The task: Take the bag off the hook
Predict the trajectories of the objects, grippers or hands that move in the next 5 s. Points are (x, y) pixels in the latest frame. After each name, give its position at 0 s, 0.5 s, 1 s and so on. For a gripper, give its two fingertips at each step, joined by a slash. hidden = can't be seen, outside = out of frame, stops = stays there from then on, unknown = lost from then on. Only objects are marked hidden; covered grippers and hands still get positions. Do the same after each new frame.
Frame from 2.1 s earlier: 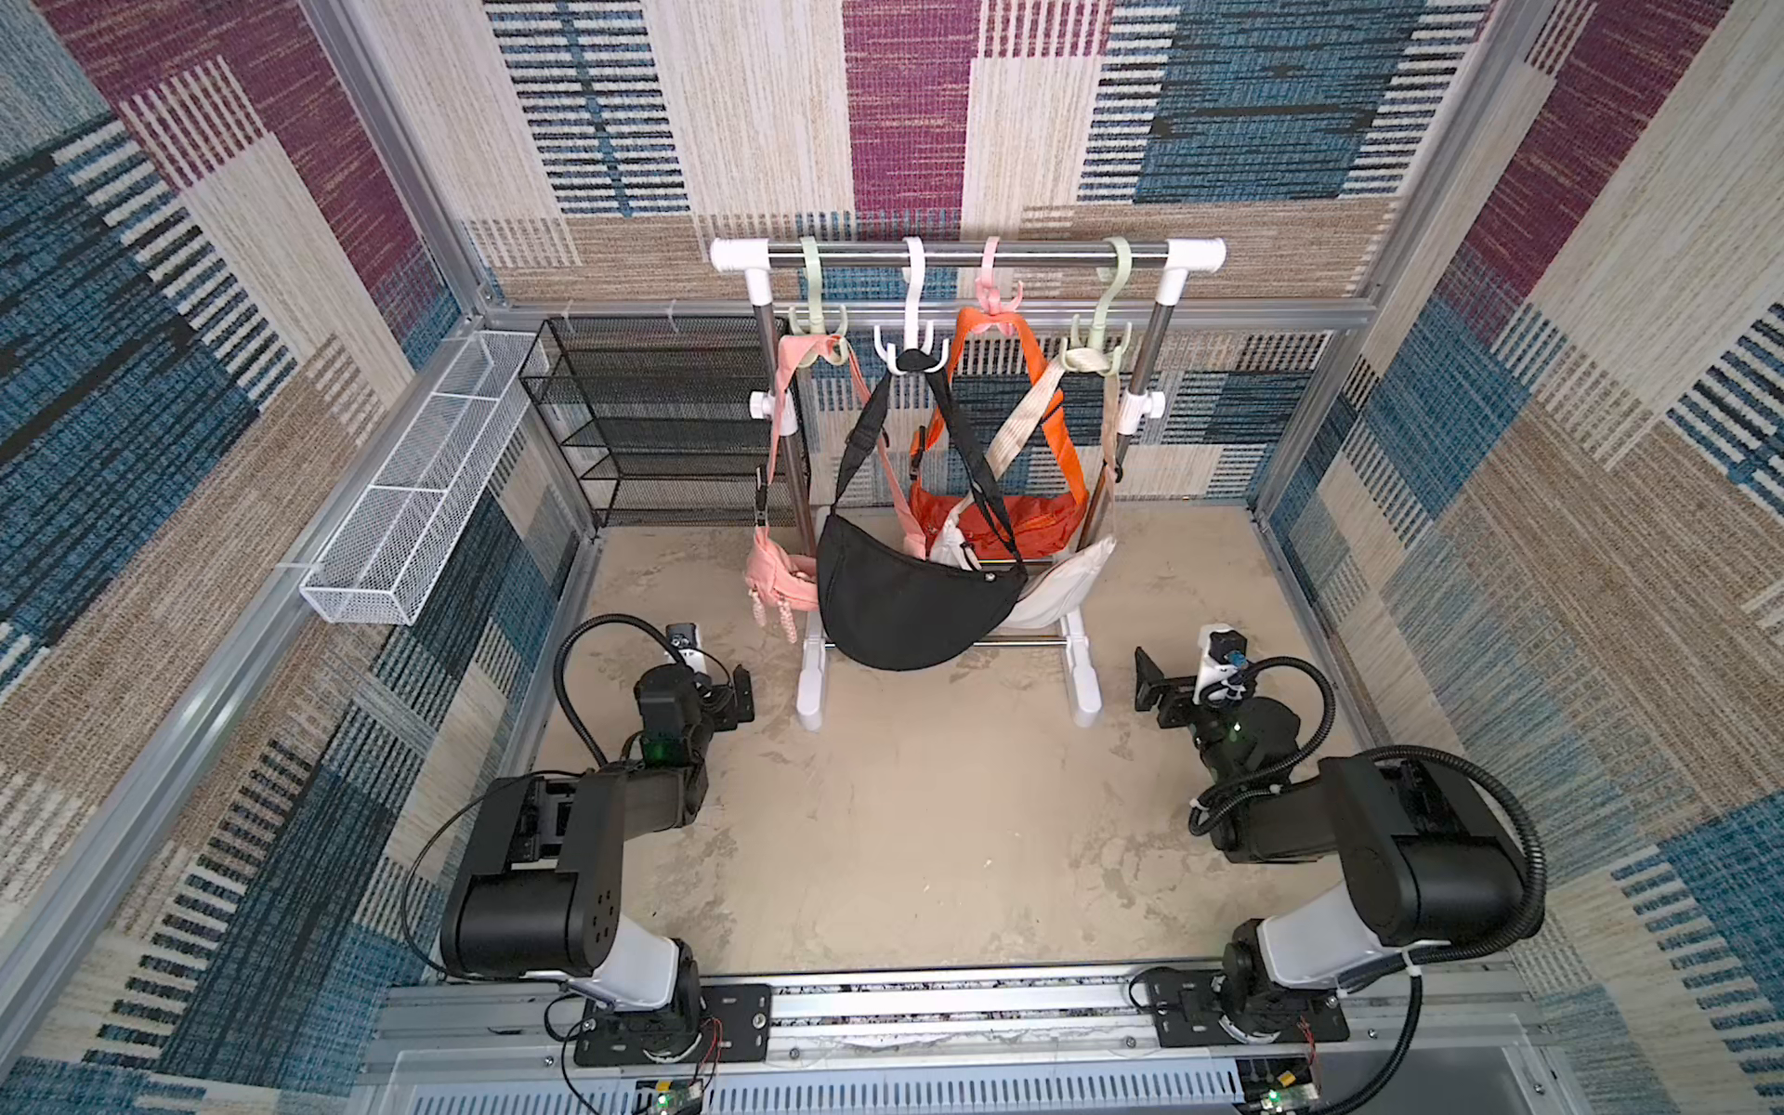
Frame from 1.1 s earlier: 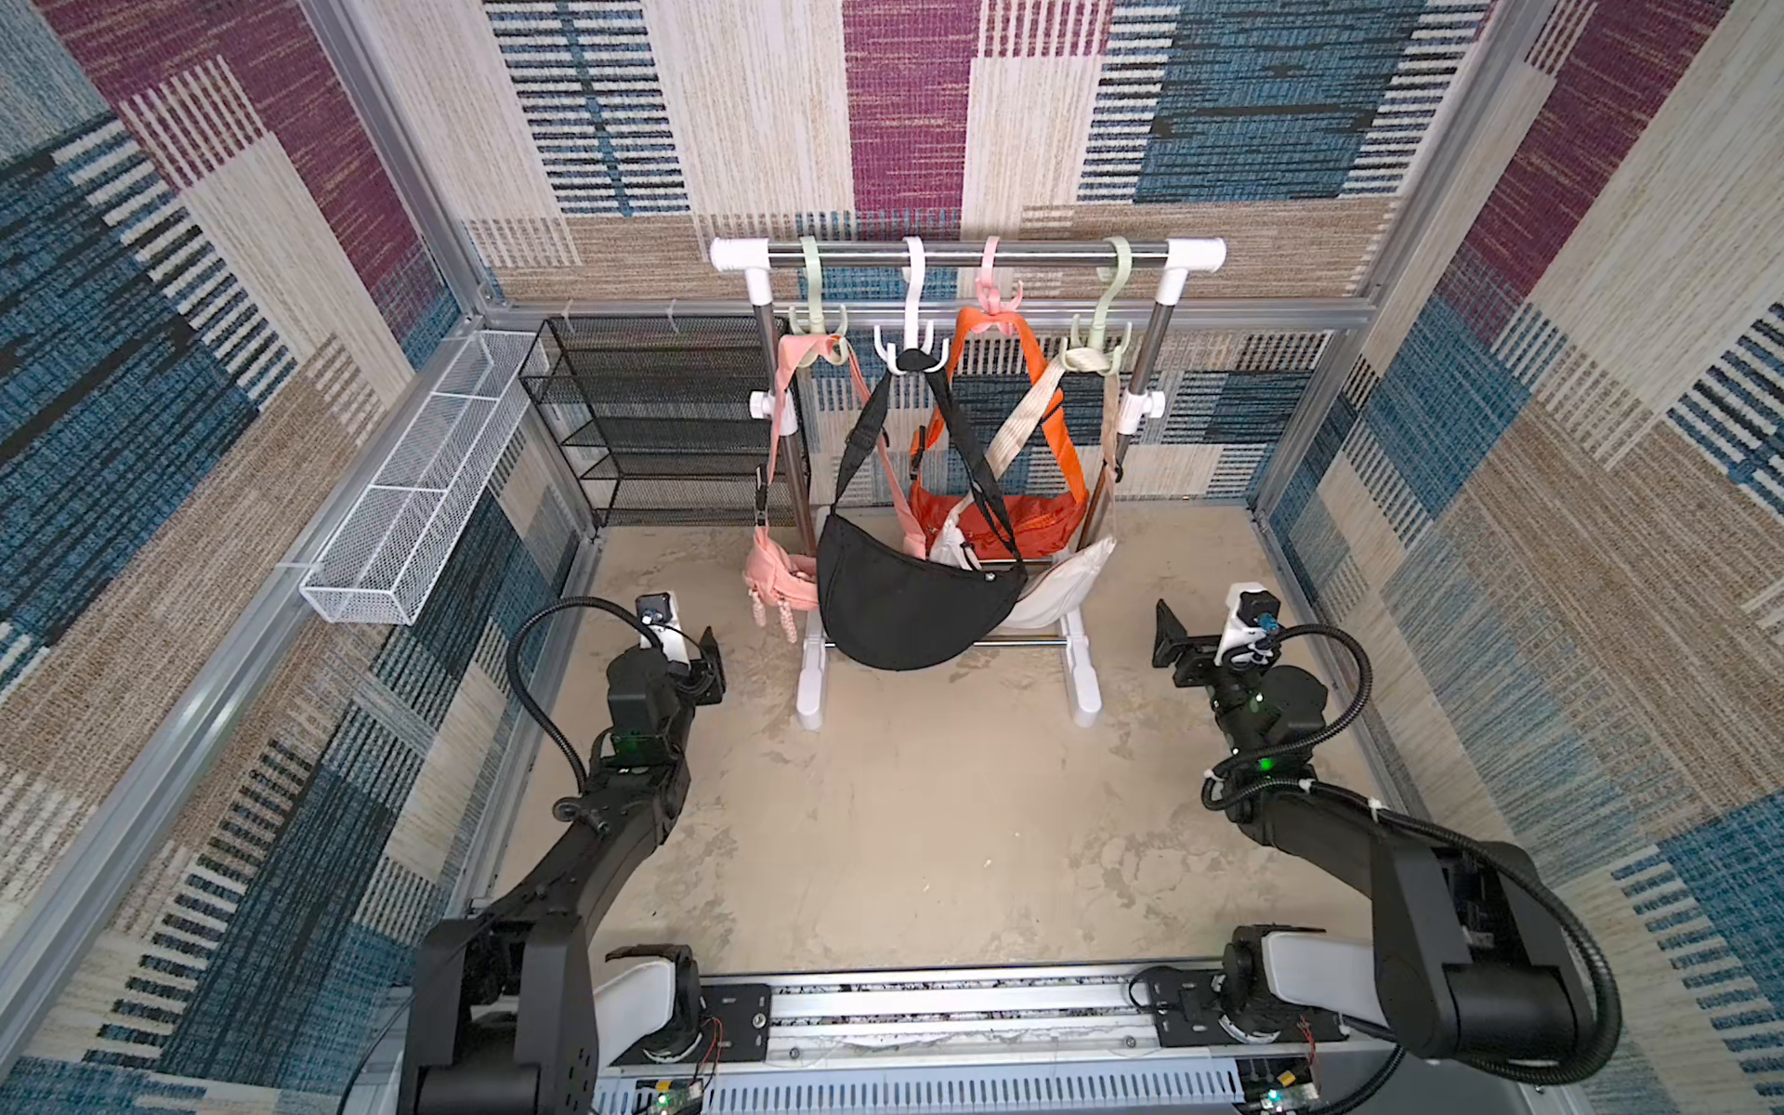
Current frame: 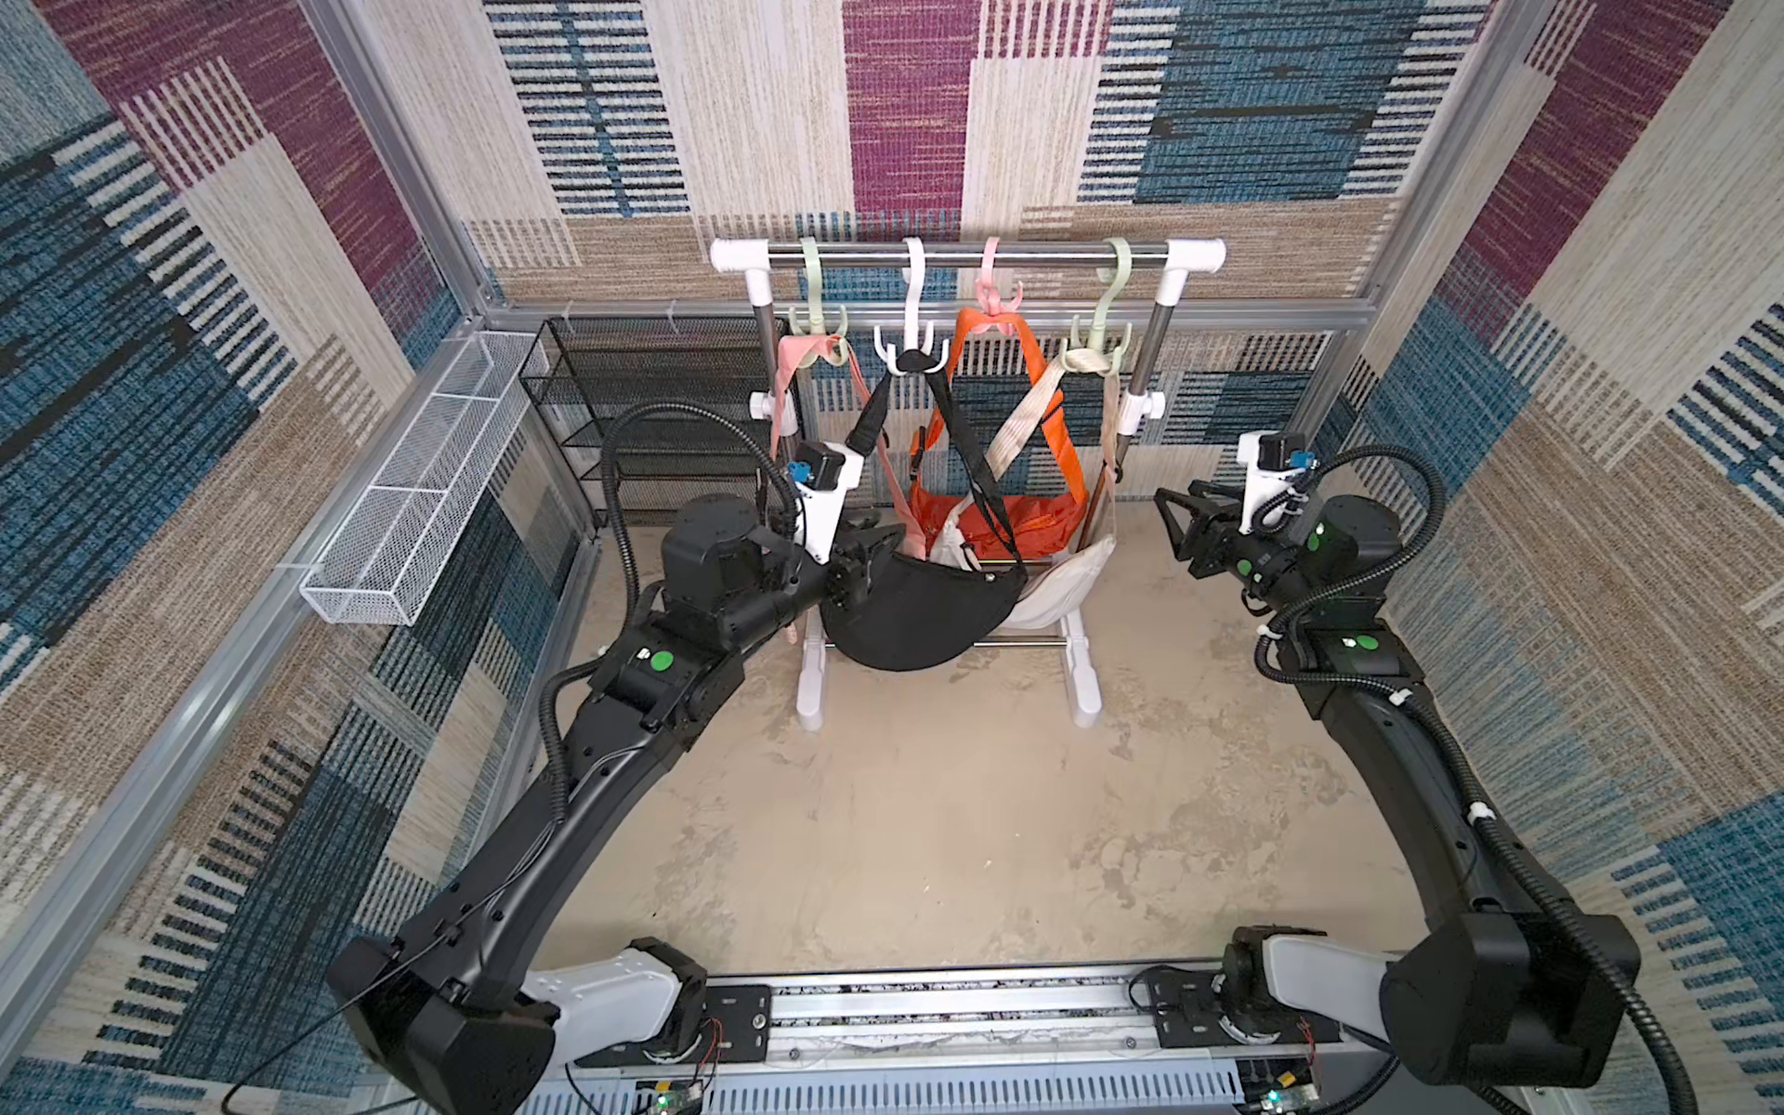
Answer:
cream shoulder bag: (1034, 544) (1034, 544) (1034, 544) (1034, 544) (1034, 544) (1035, 544) (1037, 544) (1040, 535) (1048, 507) (1058, 500) (1074, 516)
robot's left gripper: (882, 514)/(905, 529) (996, 470)/(1015, 484) (1019, 438)/(1036, 449) (1009, 425)/(1025, 436) (995, 426)/(1027, 450) (1001, 454)/(1011, 461) (1004, 448)/(1005, 448) (1004, 439)/(1005, 439) (1009, 407)/(1010, 407) (1012, 410)/(1013, 411) (1034, 433)/(1035, 433)
robot's right gripper: (1158, 492)/(1190, 485) (1142, 493)/(1170, 480) (1126, 493)/(1153, 479) (1100, 493)/(1129, 477) (1098, 497)/(1132, 481) (1100, 501)/(1126, 489) (1110, 493)/(1120, 488) (1123, 482)/(1125, 481) (1139, 447)/(1141, 446) (1154, 435)/(1156, 434) (1182, 452)/(1184, 452)

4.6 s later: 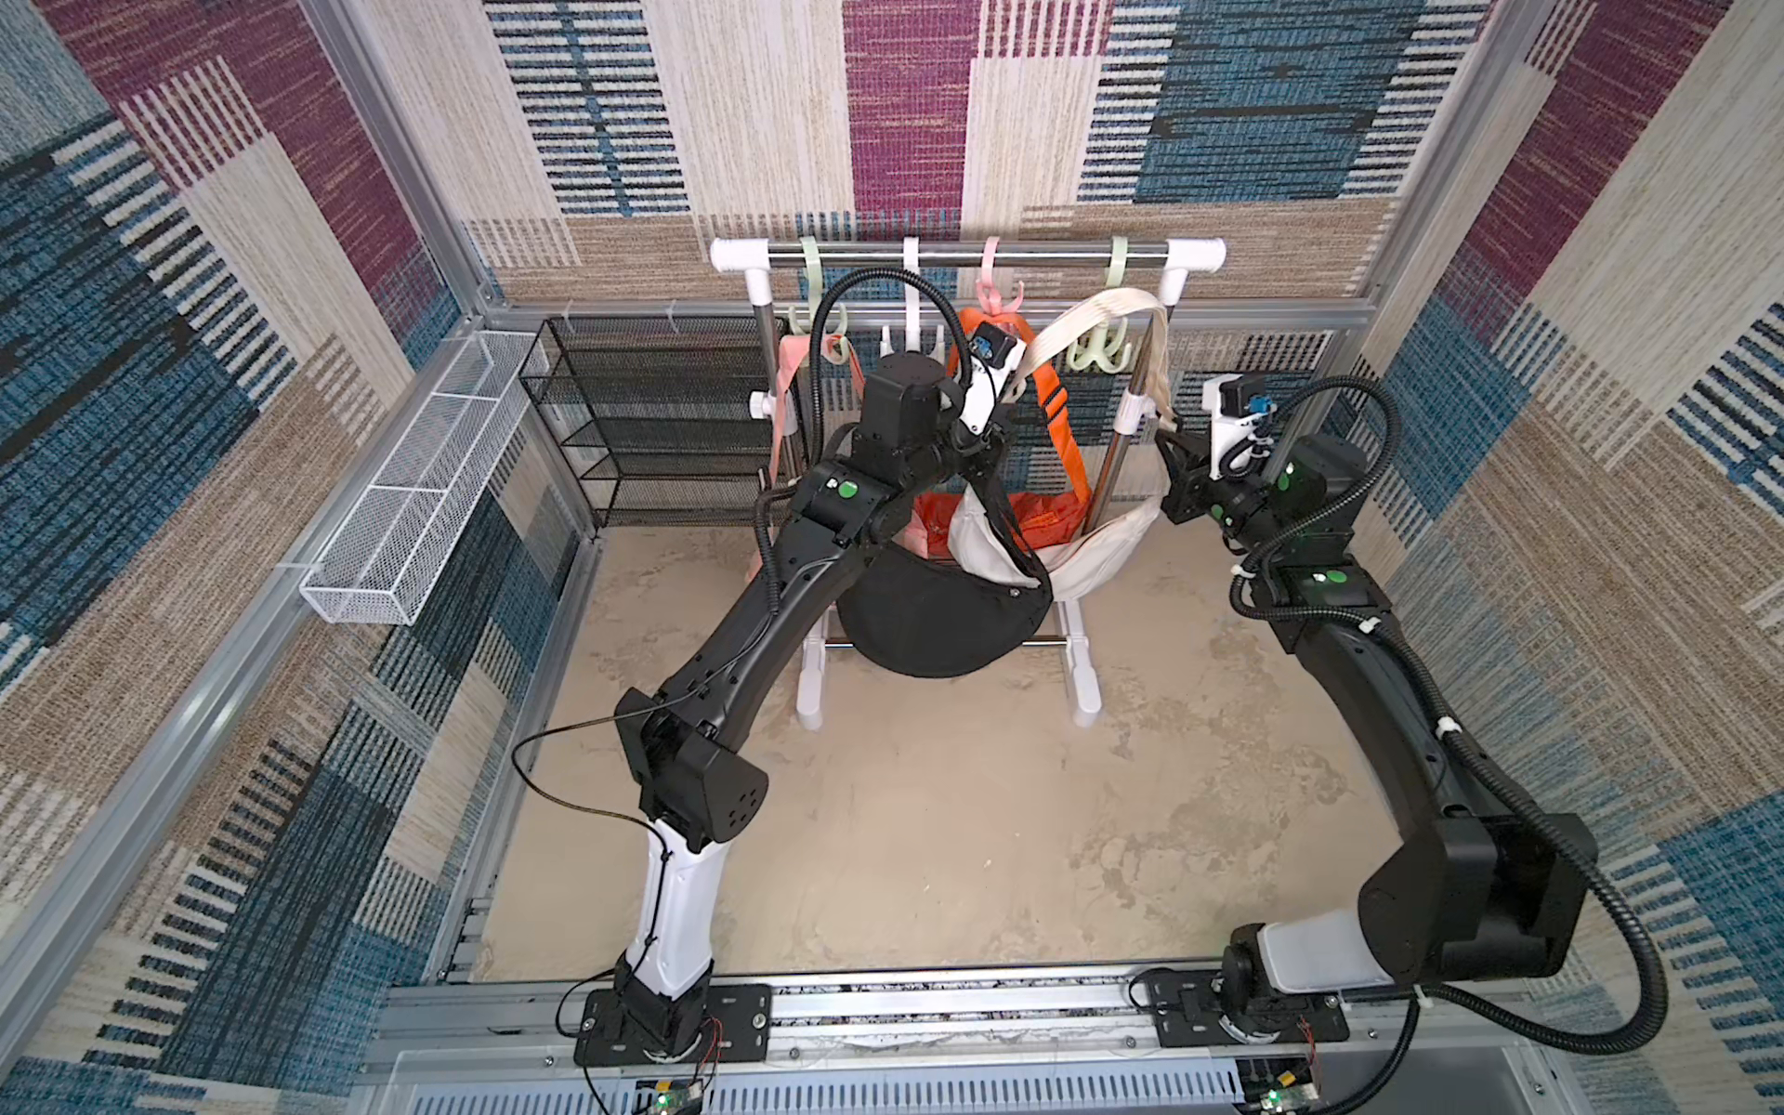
cream shoulder bag: (1059, 499) (1076, 518) (1090, 538) (1117, 563) (1138, 596) (1156, 623) (1162, 689) (1173, 754) (1189, 771) (1210, 783) (1234, 796)
robot's left gripper: (1015, 408)/(1015, 409) (1037, 436)/(1038, 437) (1055, 454)/(1056, 455) (1070, 466)/(1071, 466) (1088, 510)/(1089, 510) (1113, 563)/(1113, 564) (1119, 626)/(1119, 626) (1121, 716)/(1122, 716) (1156, 719)/(1157, 719) (1185, 687)/(1185, 687) (1184, 713)/(1185, 714)
robot's right gripper: (1158, 433)/(1160, 433) (1185, 456)/(1186, 455) (1202, 486)/(1204, 486) (1225, 502)/(1227, 501) (1250, 529)/(1252, 529) (1277, 575)/(1279, 575) (1298, 612)/(1300, 613) (1312, 678)/(1315, 679) (1312, 676)/(1315, 677) (1362, 654)/(1364, 655) (1370, 635)/(1373, 636)

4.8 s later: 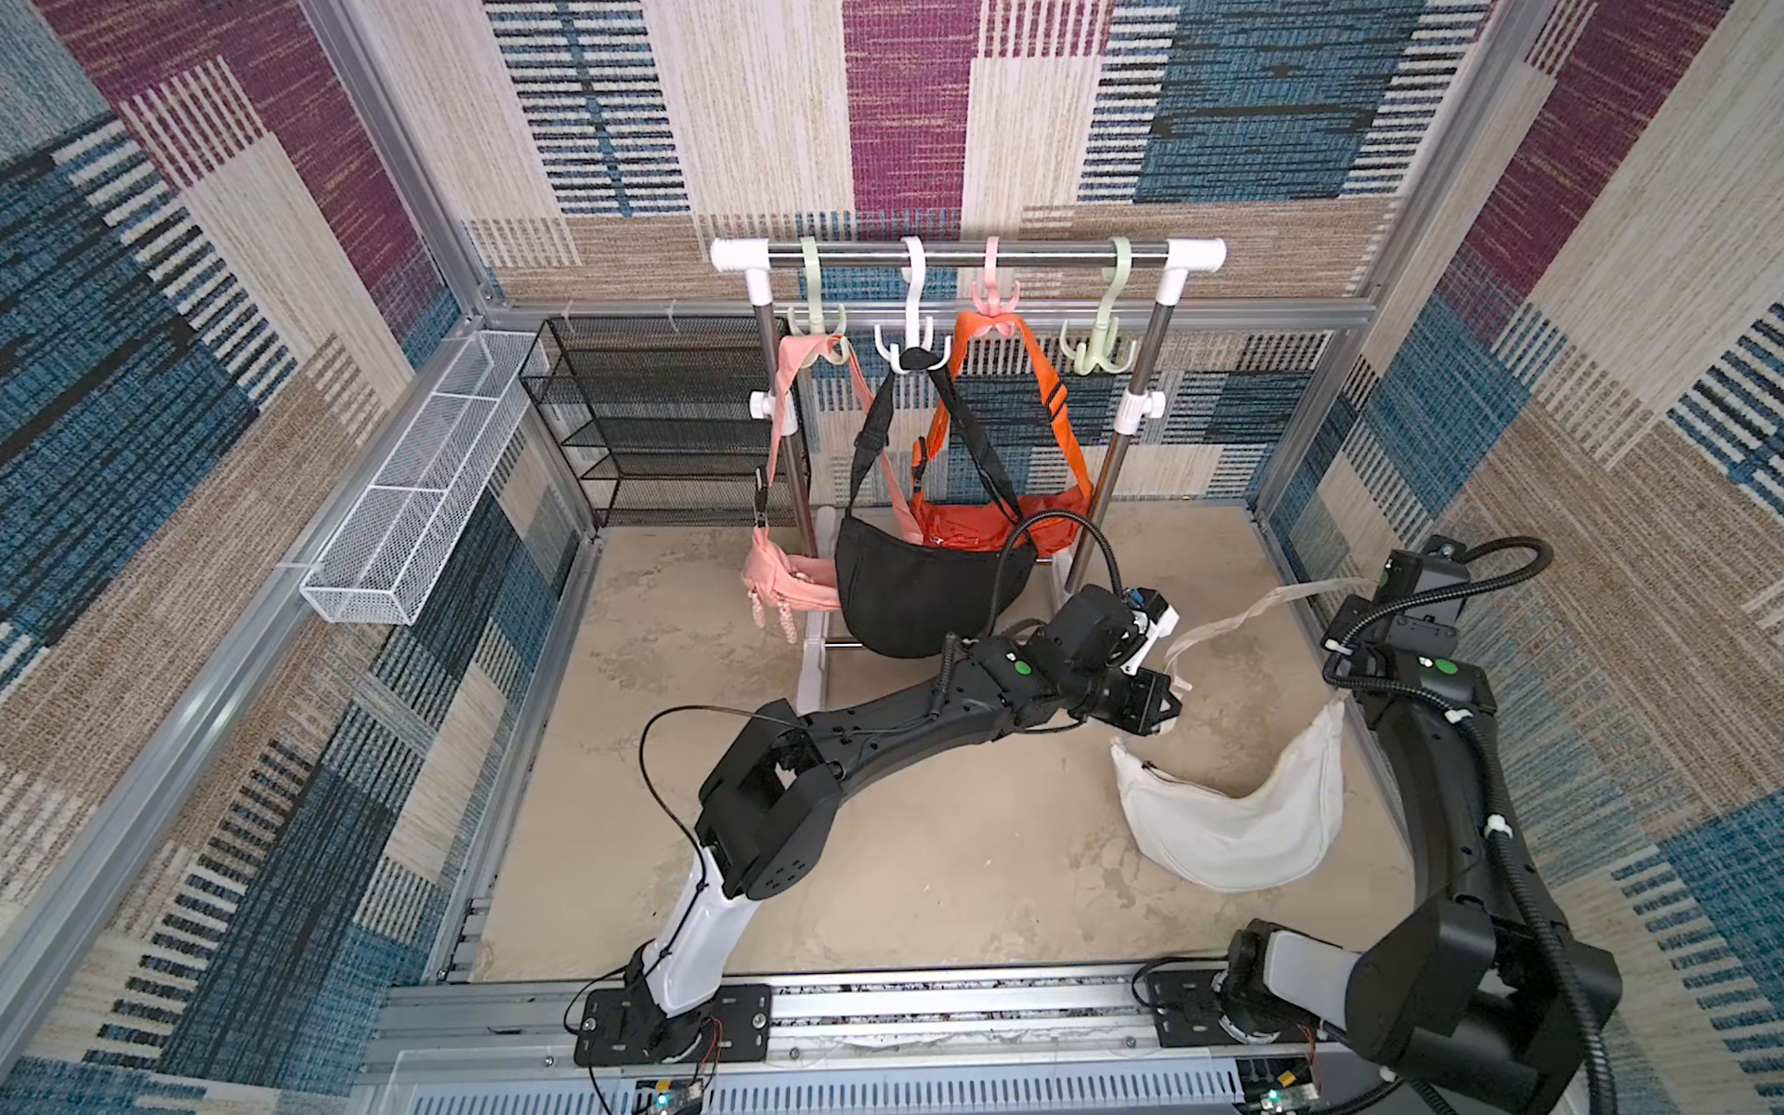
robot's left gripper: (1180, 710)/(1181, 710) (1191, 703)/(1191, 703) (1169, 677)/(1199, 688) (1157, 628)/(1191, 644) (1123, 585)/(1153, 605) (1036, 531)/(1063, 547) (968, 505)/(995, 517) (929, 476)/(957, 484) (966, 454)/(991, 459) (1007, 426)/(1037, 431) (960, 399)/(993, 402)
robot's right gripper: (1383, 628)/(1385, 629) (1333, 660)/(1335, 661) (1300, 619)/(1351, 643) (1299, 566)/(1354, 594) (1255, 535)/(1295, 552) (1246, 507)/(1278, 518) (1178, 476)/(1208, 481) (1121, 423)/(1151, 426) (1081, 439)/(1111, 436) (1063, 441)/(1096, 436) (1044, 429)/(1081, 423)

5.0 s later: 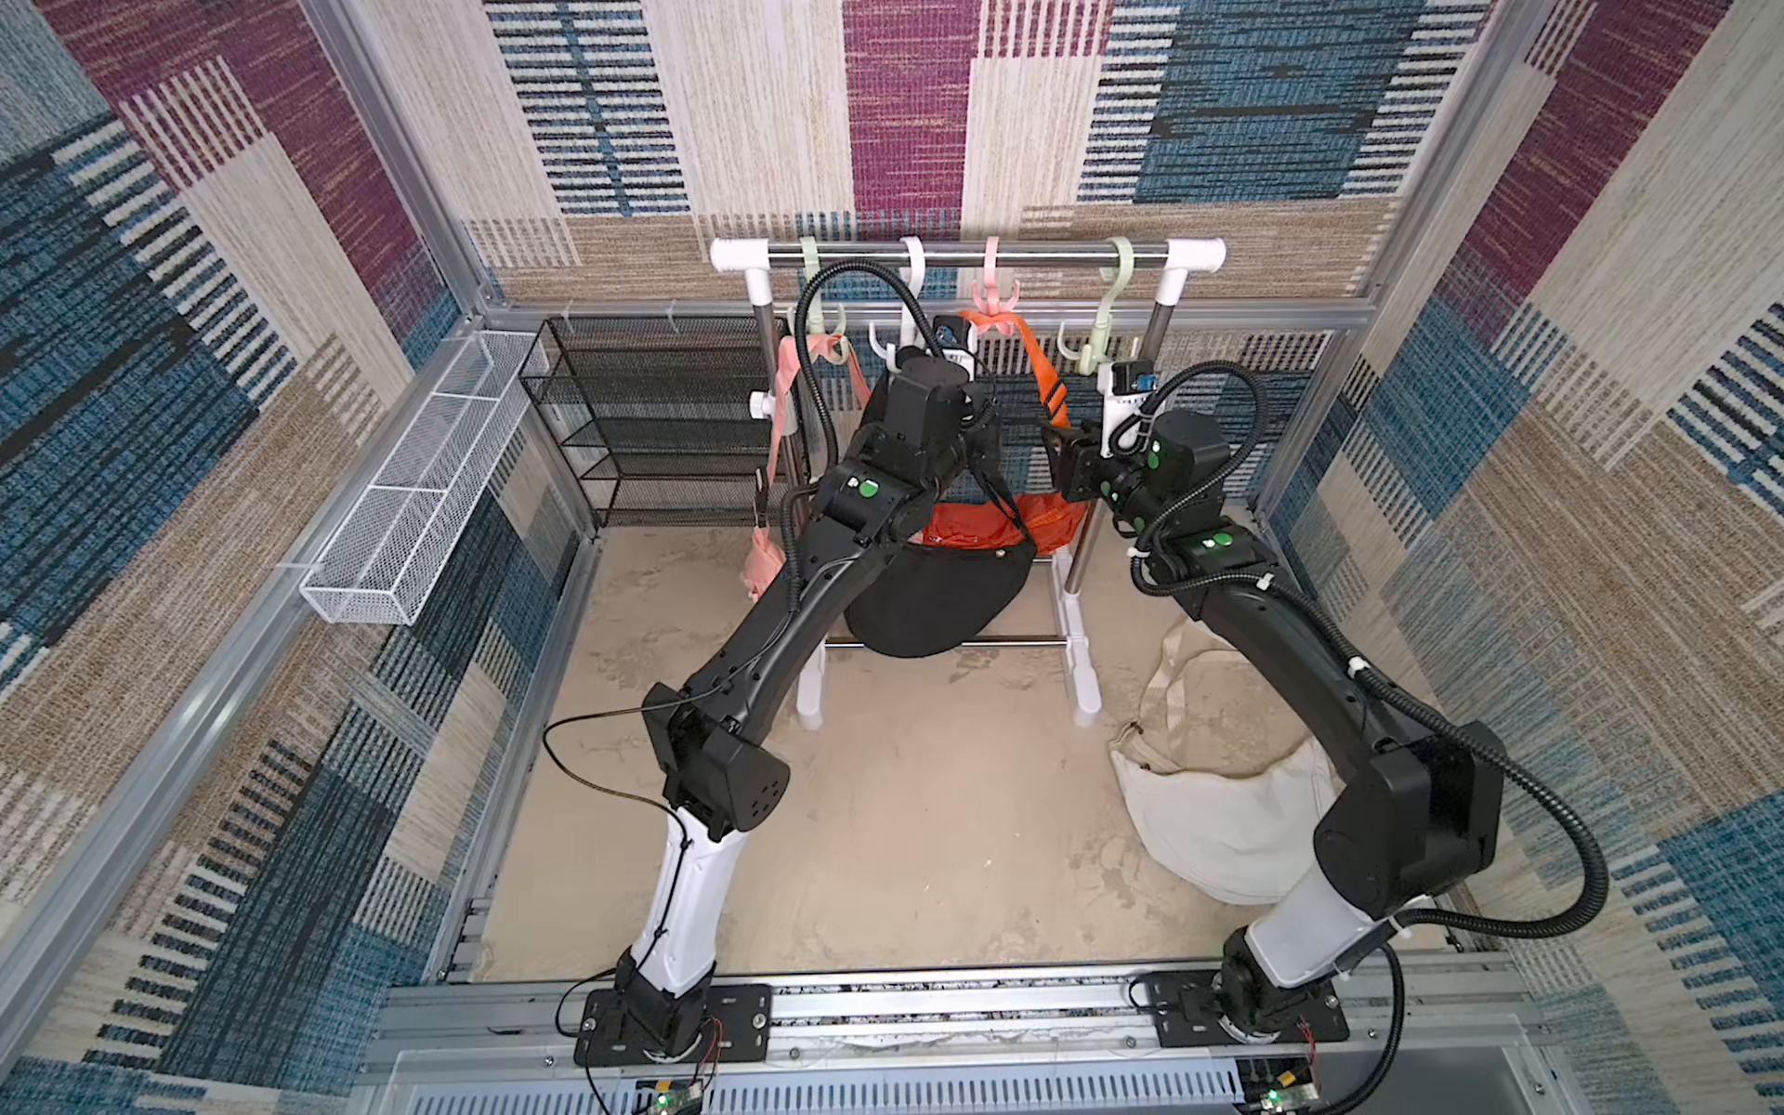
black shoulder bag: (926, 555) (926, 555) (926, 555) (925, 555) (923, 555) (918, 545) (926, 552) (926, 555) (931, 524) (931, 505) (931, 486)
robot's left gripper: (960, 399)/(993, 402) (953, 420)/(987, 428) (873, 451)/(908, 458) (853, 468)/(881, 473) (864, 479)/(865, 479) (860, 458)/(860, 458) (818, 479)/(855, 486) (831, 474)/(861, 478) (845, 443)/(845, 443) (838, 395)/(838, 395) (830, 395)/(831, 396)
robot's right gripper: (1044, 429)/(1081, 423) (996, 457)/(1028, 443) (972, 485)/(1005, 468) (975, 486)/(989, 479) (981, 470)/(983, 469) (994, 435)/(995, 434) (998, 451)/(999, 450) (997, 456)/(999, 455) (1000, 418)/(1002, 418) (1013, 357)/(1015, 356) (1031, 362)/(1033, 362)

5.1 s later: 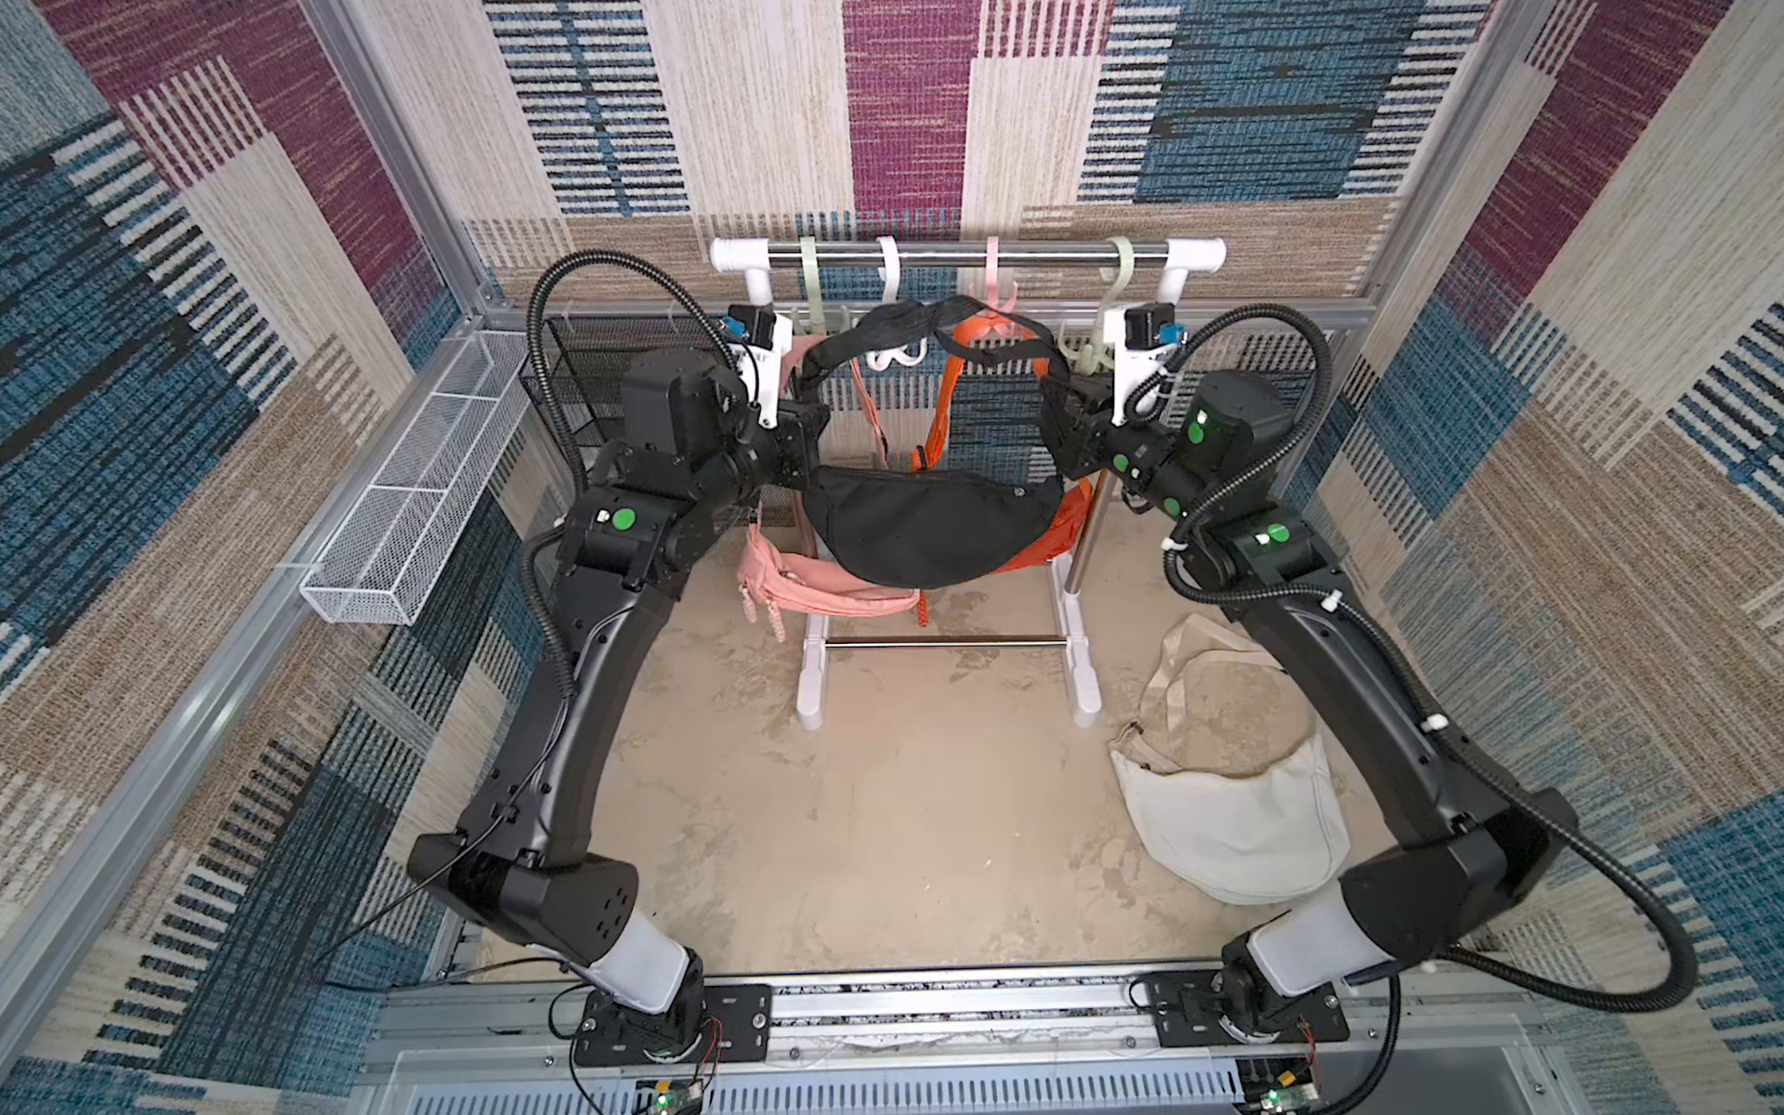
black shoulder bag: (931, 482) (974, 628) (1009, 728) (1025, 786) (1024, 794) (1026, 824) stops
robot's left gripper: (827, 413)/(827, 413) (846, 536)/(846, 536) (886, 662)/(887, 662) (916, 745)/(916, 745) (927, 747)/(928, 747) (930, 751)/(931, 751) (929, 735)/(929, 735) (931, 732)/(932, 732) (909, 691)/(938, 693) (900, 616)/(934, 626) (915, 523)/(944, 531)
robot's right gripper: (1042, 382)/(1044, 381) (1134, 506)/(1136, 506) (1138, 639)/(1139, 639) (1151, 706)/(1154, 706) (1118, 679)/(1120, 680) (1104, 694)/(1106, 694) (1097, 685)/(1099, 685) (1109, 669)/(1124, 670) (1103, 618)/(1143, 622) (1076, 526)/(1115, 523) (1050, 482)/(1091, 468)

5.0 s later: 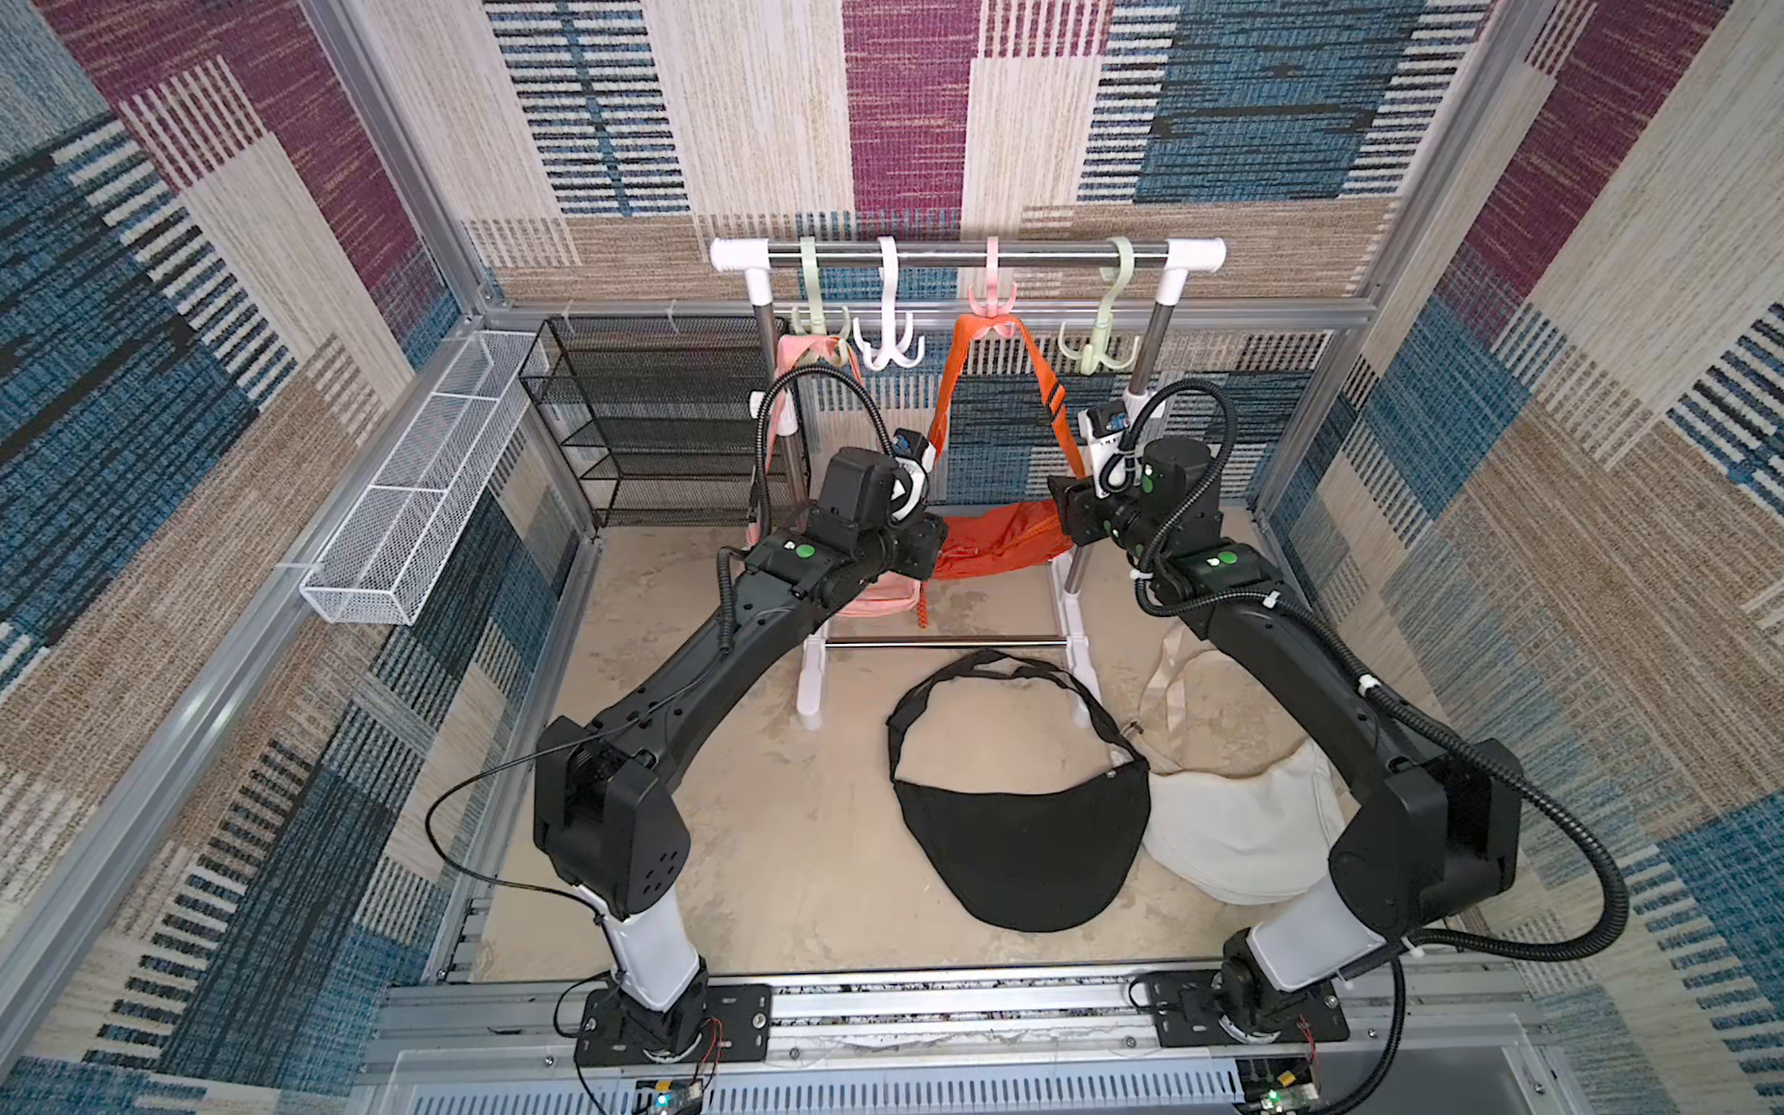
orange sling bag: (1001, 491) (1001, 491) (1001, 491) (1001, 485) (1001, 482) (1000, 482) (998, 479) (1001, 472) (1002, 457) (1009, 455) (1015, 471)
robot's left gripper: (917, 522)/(946, 530) (918, 498)/(943, 505) (919, 477)/(944, 484) (920, 465)/(944, 471) (916, 461)/(952, 472) (908, 445)/(943, 455) (922, 443)/(926, 444) (920, 439)/(923, 440) (922, 431)/(925, 432) (919, 418)/(922, 419) (905, 435)/(909, 437)
robot's right gripper: (1050, 480)/(1092, 465) (1052, 471)/(1093, 454) (1049, 472)/(1090, 455) (1052, 473)/(1091, 459) (1054, 459)/(1100, 443) (1049, 458)/(1096, 442) (1064, 454)/(1084, 446) (1080, 445)/(1082, 445) (1094, 422)/(1096, 421) (1121, 395)/(1123, 395) (1152, 394)/(1154, 393)

